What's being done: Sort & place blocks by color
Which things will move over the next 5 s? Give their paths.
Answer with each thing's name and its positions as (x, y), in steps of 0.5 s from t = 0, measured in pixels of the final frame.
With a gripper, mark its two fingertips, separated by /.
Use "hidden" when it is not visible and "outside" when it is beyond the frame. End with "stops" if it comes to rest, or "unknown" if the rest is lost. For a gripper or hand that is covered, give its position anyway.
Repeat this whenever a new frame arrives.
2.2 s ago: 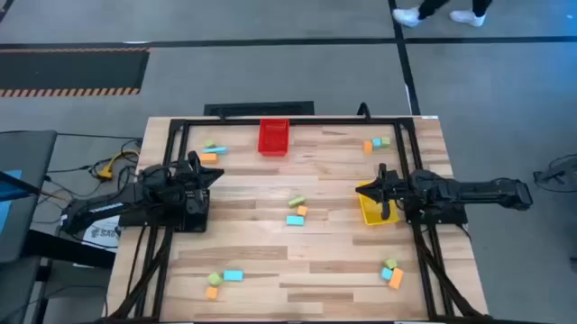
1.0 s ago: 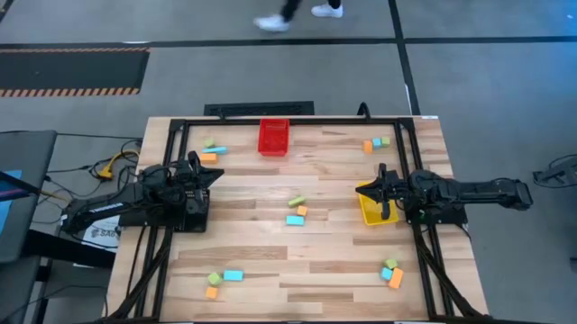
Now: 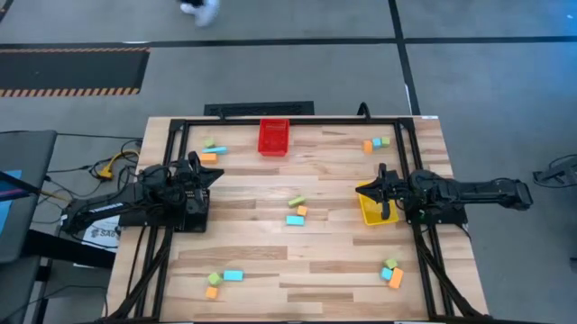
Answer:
long blue block: (215, 150) hidden hidden (215, 150) (214, 150) (215, 147) (233, 143) (260, 139) (281, 137) stops
orange rectangular block: (208, 157) (208, 157) (208, 157) (208, 157) (208, 157) (209, 167) (209, 174) stops
robot's left gripper: (225, 173)/(225, 173) (226, 167)/(226, 167) (226, 142)/(229, 145) (224, 143)/(228, 154) (220, 144)/(223, 155) (221, 152)/(221, 153) (256, 141)/(257, 143) (276, 130)/(277, 131) (275, 118)/(283, 124) (264, 132)/(271, 142) (262, 171)/(265, 184)
robot's right gripper: (356, 190)/(356, 189) (361, 170)/(361, 169) (358, 158)/(360, 154) (354, 159)/(358, 152) (351, 169)/(354, 161) (351, 167)/(354, 160) (351, 167)/(354, 159) (352, 165)/(354, 158) (352, 165)/(354, 158) (352, 166)/(354, 158) (349, 174)/(351, 166)

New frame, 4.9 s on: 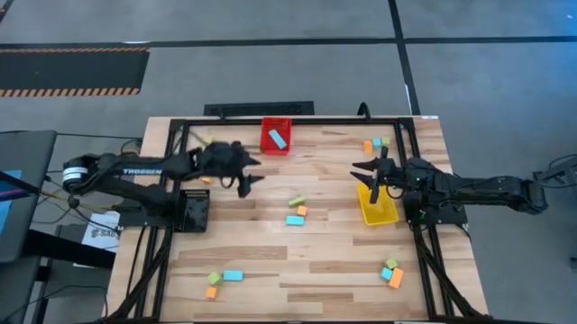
green cube: (391, 264) (391, 264) (391, 264) (391, 264) (391, 264) (391, 264) hidden hidden (352, 218) (316, 202) (306, 198)
robot's left gripper: (261, 165)/(264, 178) (264, 185)/(265, 199) (264, 187)/(265, 202) (264, 188)/(264, 203) (262, 174)/(265, 188) (263, 162)/(266, 176) (263, 161)/(266, 175) (263, 162)/(266, 176) (267, 175)/(266, 190) (279, 195)/(277, 211) (297, 198)/(294, 212)
robot's right gripper: (350, 173)/(352, 164) (341, 179)/(343, 171) (321, 193)/(322, 184) (318, 218)/(319, 209) (352, 235)/(353, 225) (381, 262)/(391, 252) (384, 267)/(396, 258) (388, 265)/(393, 261) (347, 211)/(351, 206) (314, 206)/(314, 199) (295, 209)/(294, 203)

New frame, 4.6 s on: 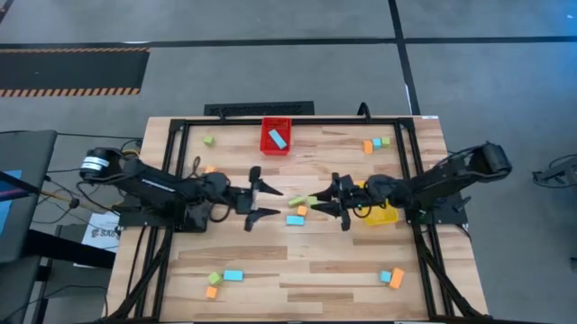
green cube: (312, 201) (305, 197) (298, 193) (294, 191) (280, 190) (237, 186) hidden hidden hidden hidden (198, 201)
robot's left gripper: (285, 195)/(283, 210) (297, 199)/(294, 213) (297, 193)/(295, 207) (296, 189)/(296, 197) (291, 185)/(291, 192) (235, 183)/(237, 189) (202, 202)/(206, 206) (201, 201)/(206, 206) (201, 201)/(209, 210) (250, 170)/(252, 185) (239, 149)/(246, 160)
robot's right gripper: (310, 205)/(309, 199) (294, 208)/(293, 202) (292, 192)/(292, 187) (293, 190)/(292, 185) (293, 196)/(292, 185) (293, 190)/(293, 179) (293, 190)/(293, 178) (293, 191)/(294, 179) (293, 192)/(294, 180) (294, 195)/(294, 183) (295, 204)/(295, 192)

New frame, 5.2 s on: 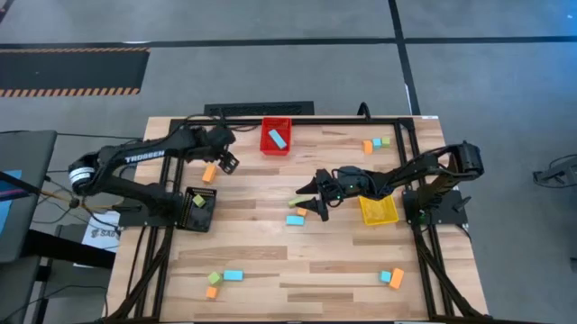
orange rectangular block: (209, 174) (209, 174) (207, 174) (236, 159) (281, 173) (279, 188) (279, 190) (279, 190) (281, 187) (283, 185) (285, 191)
robot's left gripper: (216, 149)/(226, 158) (204, 163)/(215, 171) (208, 171)/(215, 177) (244, 153)/(247, 157) (289, 172)/(287, 176) (285, 182)/(283, 187) (284, 184)/(282, 189) (284, 185)/(283, 189) (285, 182)/(284, 186) stops
robot's right gripper: (295, 204)/(296, 191) (296, 206)/(297, 194) (297, 207)/(298, 195) (297, 207)/(298, 195) (296, 208)/(296, 195) (294, 223)/(289, 205) (285, 209)/(284, 192) (286, 202)/(284, 186) (285, 200)/(283, 180) stops

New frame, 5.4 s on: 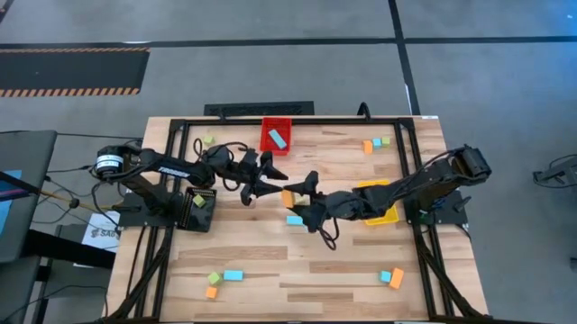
orange rectangular block: (288, 197) (352, 188) hidden hidden hidden hidden (382, 203) stops
orange block: (368, 147) (368, 147) (368, 147) (368, 147) (368, 147) (368, 147) (368, 147) (361, 148) (354, 149) stops
robot's left gripper: (288, 178)/(283, 188) (287, 165)/(285, 175) (294, 173)/(293, 183) (293, 176)/(291, 187) (286, 168)/(286, 178) (281, 171)/(281, 181) stops
robot's right gripper: (287, 206)/(286, 188) (342, 209)/(344, 190) (375, 215)/(376, 198) (380, 212)/(380, 192) (361, 181)/(370, 164) (369, 140)/(386, 134) (371, 143)/(386, 138) (368, 143)/(379, 140) stops

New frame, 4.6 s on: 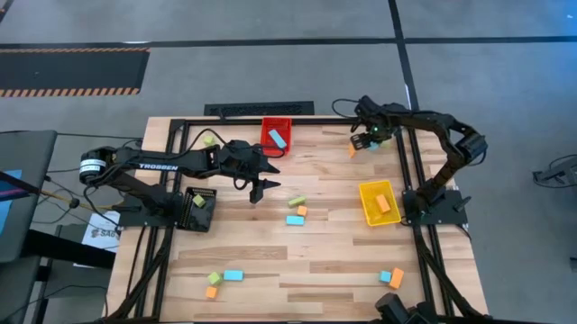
blue cube: (373, 145) (373, 145) (373, 145) (373, 145) (372, 145) hidden hidden (316, 136) (282, 167) (274, 172) (272, 166)
robot's left gripper: (279, 173)/(280, 184) (279, 173)/(280, 184) (278, 175)/(279, 185) (275, 173)/(276, 184) (274, 174)/(276, 184) (275, 173)/(276, 183) (269, 169)/(270, 181) (259, 172)/(260, 183) (264, 181)/(264, 195) (268, 163)/(271, 179) (269, 159)/(272, 176)
robot's right gripper: (365, 145)/(377, 141) (366, 146)/(378, 142) (364, 147)/(375, 144) (364, 147)/(374, 144) (364, 148)/(372, 145) (362, 149)/(372, 145) (362, 137)/(367, 135) (313, 139)/(316, 135) (282, 169)/(282, 166) (275, 173)/(275, 170) (272, 165)/(272, 163)

